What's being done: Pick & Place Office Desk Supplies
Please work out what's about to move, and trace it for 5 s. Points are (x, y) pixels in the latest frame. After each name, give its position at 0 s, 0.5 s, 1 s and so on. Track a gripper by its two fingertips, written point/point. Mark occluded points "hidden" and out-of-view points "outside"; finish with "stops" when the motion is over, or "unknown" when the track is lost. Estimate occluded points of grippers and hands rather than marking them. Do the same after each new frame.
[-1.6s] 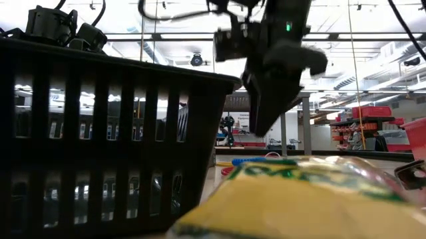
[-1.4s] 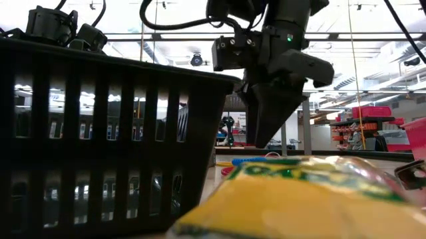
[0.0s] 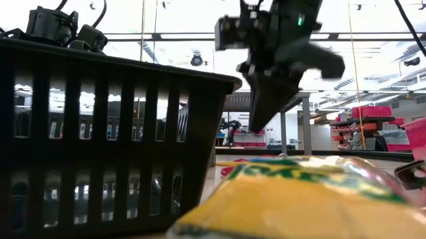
blue-handled scissors: (268, 161) (268, 161) (268, 161) (268, 161) (290, 149) (345, 91) hidden hidden hidden hidden hidden
robot's right gripper: (255, 130)/(255, 130) (294, 127)/(289, 127) (284, 146)/(270, 142) (277, 162)/(268, 156) (279, 143)/(279, 143) (325, 61)/(325, 61) outside outside outside (374, 3)/(348, 47) outside/(416, 124)

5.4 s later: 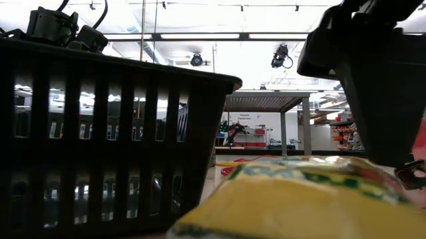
orange coil keychain with metal clip: (414, 175) (416, 228) (389, 206) (329, 169) (369, 84) hidden hidden hidden hidden hidden hidden
yellow Crayola packet: (305, 202) (225, 198) (221, 199) (273, 201) (283, 201) stops
robot's left gripper: (143, 80)/(138, 76) (143, 81)/(138, 77) (143, 82)/(138, 78) (143, 82)/(138, 78) (143, 82)/(138, 78) (142, 82)/(137, 78) (142, 81)/(136, 77) (142, 82)/(136, 78) (142, 80)/(135, 76) (124, 41)/(104, 30) (138, 54)/(126, 45)
robot's right gripper: outside/(388, 162) outside/(425, 228) (377, 224)/(373, 221) (319, 184)/(318, 184) (362, 90)/(362, 90) outside outside outside (352, 73)/(348, 76) outside outside/(239, 11)

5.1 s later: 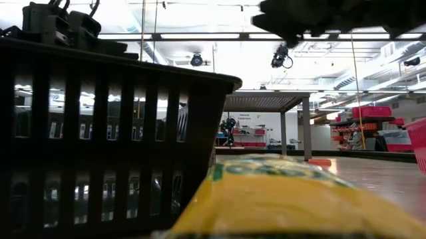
yellow Crayola packet: (283, 201) (283, 201) (283, 201) (283, 201) (283, 201) (283, 201) (283, 201) (283, 201) (283, 201) (283, 201) (295, 200)
red cable: hidden hidden hidden hidden hidden hidden hidden hidden (228, 116) (204, 42) (154, 23)
robot's left gripper: (139, 59)/(129, 51) (148, 88)/(144, 81) (155, 100)/(151, 94) (152, 116)/(146, 110) (153, 115)/(147, 110) (154, 114)/(147, 110) (157, 109)/(150, 105) (159, 106)/(152, 102) (163, 98)/(157, 94) (163, 98)/(157, 94) (165, 95)/(160, 91)
robot's right gripper: (260, 7)/(253, 20) (297, 31)/(292, 41) (290, 48)/(287, 55) (289, 55)/(286, 63) (265, 91)/(265, 95) (277, 142)/(274, 143) (277, 166)/(272, 163) (274, 165)/(274, 165) (247, 96)/(247, 96) outside outside

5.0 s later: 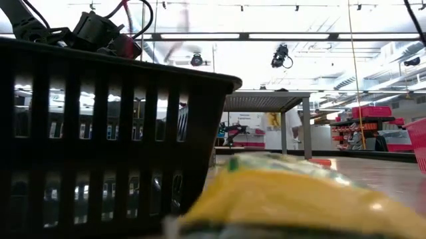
yellow Crayola packet: (295, 200) (280, 201) stops
red cable: (154, 23) (141, 66) (105, 189) stops
red cable: hidden hidden hidden hidden hidden hidden hidden (185, 30) (161, 63) (137, 96) (126, 118)
robot's left gripper: (165, 95)/(160, 91) (165, 95)/(160, 91) (165, 95)/(160, 91) (165, 95)/(160, 91) (165, 95)/(160, 91) (165, 96)/(159, 92) (165, 96)/(159, 92) (165, 95)/(160, 91) (165, 94)/(160, 90) (165, 94)/(160, 90) (154, 65)/(147, 61)
robot's right gripper: outside outside (192, 43)/(184, 59) (253, 151)/(240, 149) (247, 176)/(234, 171) (239, 174)/(239, 174) (225, 81)/(225, 81) outside (146, 21)/(145, 22) (159, 58)/(151, 72) (194, 83)/(187, 89)

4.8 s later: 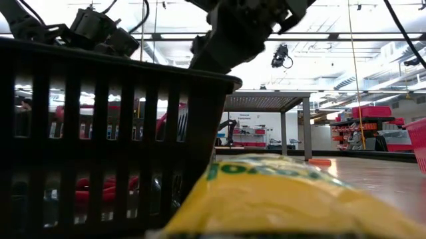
red cable: (123, 116) (129, 120) (132, 123) (132, 124) (132, 124) (132, 124) (132, 124) (149, 107) (152, 52) (134, 37) (113, 60)
robot's left gripper: (164, 87)/(158, 83) (130, 51)/(122, 45) (129, 60)/(120, 55) (131, 67)/(123, 62) (132, 65)/(124, 61) (133, 65)/(125, 60) (135, 67)/(127, 63) stops
robot's right gripper: (187, 83)/(180, 89) (216, 107)/(208, 110) (231, 128)/(227, 130) (220, 115)/(213, 119) (212, 92)/(204, 106) (198, 129)/(192, 142) (195, 143)/(194, 144) (193, 93)/(193, 93) (168, 41)/(168, 41) outside outside

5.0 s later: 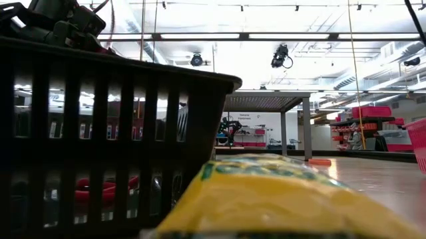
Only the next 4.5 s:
red cable: (113, 60) (77, 110) (65, 150) (53, 191) stops
yellow cable: hidden hidden hidden hidden hidden hidden hidden (212, 104) (150, 32) (142, 56)
robot's left gripper: (135, 68)/(128, 64) (135, 69)/(127, 65) (135, 68)/(127, 64) (132, 65)/(120, 59) (147, 53)/(134, 46) (156, 47)/(146, 40) (157, 48)/(148, 42) stops
robot's right gripper: outside (138, 6)/(137, 17) (184, 81)/(179, 88) (243, 146)/(236, 142) (248, 167)/(244, 164) (245, 172)/(243, 171) (240, 141)/(240, 141) (221, 51)/(221, 51) outside outside

